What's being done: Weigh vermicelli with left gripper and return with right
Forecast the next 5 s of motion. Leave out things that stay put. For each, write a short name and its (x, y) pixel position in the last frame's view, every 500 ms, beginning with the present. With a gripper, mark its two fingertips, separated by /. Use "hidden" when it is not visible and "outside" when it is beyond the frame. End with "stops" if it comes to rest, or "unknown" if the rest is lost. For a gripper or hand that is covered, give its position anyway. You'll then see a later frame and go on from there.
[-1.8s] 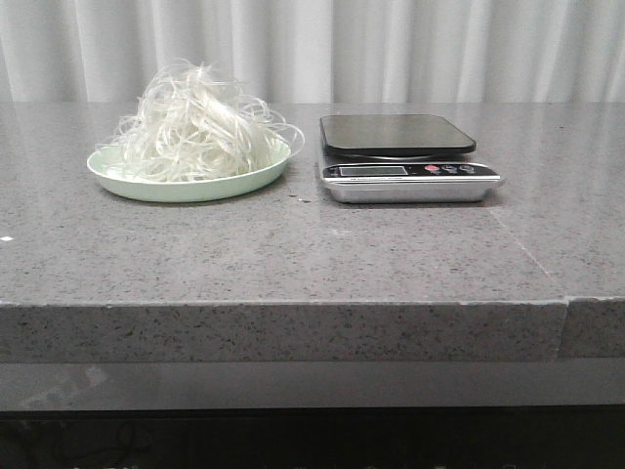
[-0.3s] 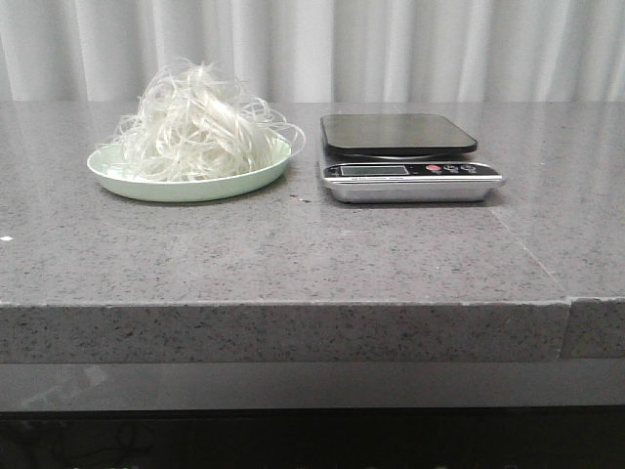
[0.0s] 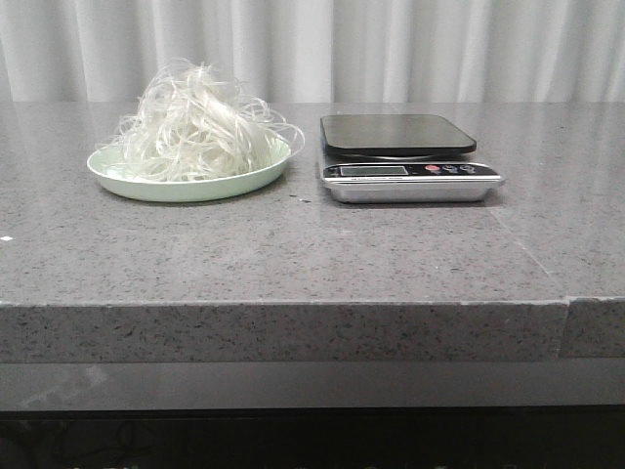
white vermicelli bundle: (197, 131) (197, 131) (197, 131) (197, 131) (197, 131) (197, 131) (197, 133) (197, 134) (195, 100) (296, 16) (396, 67)
left gripper: outside outside outside outside outside outside (149, 74)/(222, 83) (167, 108)/(223, 119) (174, 55)/(211, 66) outside (380, 18)/(411, 27)

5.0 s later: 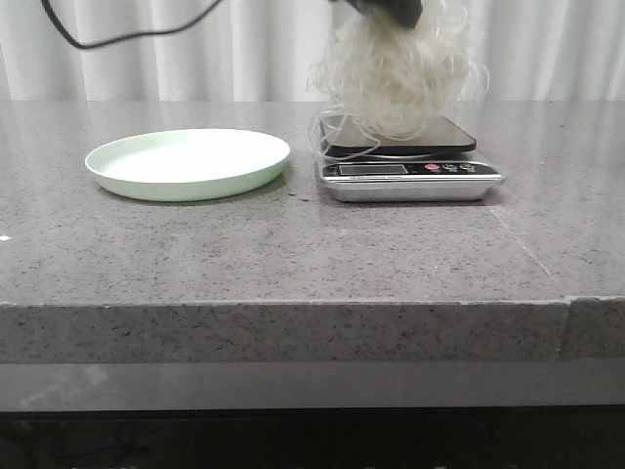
white vermicelli bundle: (398, 68) (400, 76) (402, 84) (403, 89) (403, 89) (403, 89) (403, 89) (403, 90) (403, 92) (399, 79) (367, 47)
right gripper: outside outside outside outside outside outside outside outside (374, 94)/(439, 75) (383, 67)/(430, 47) (383, 19)/(424, 2)

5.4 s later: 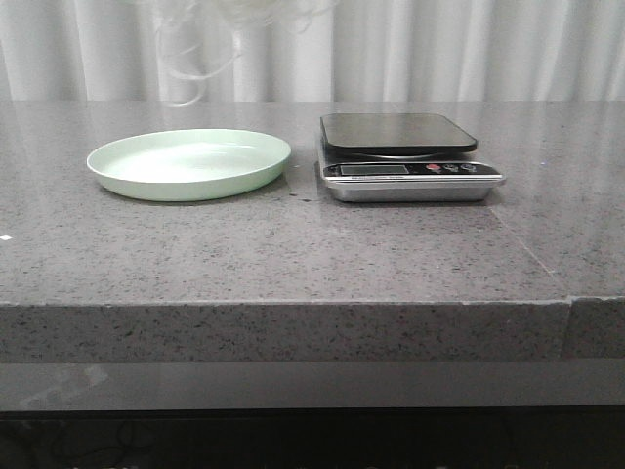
white vermicelli bundle: (242, 10) (190, 110) (193, 128) stops

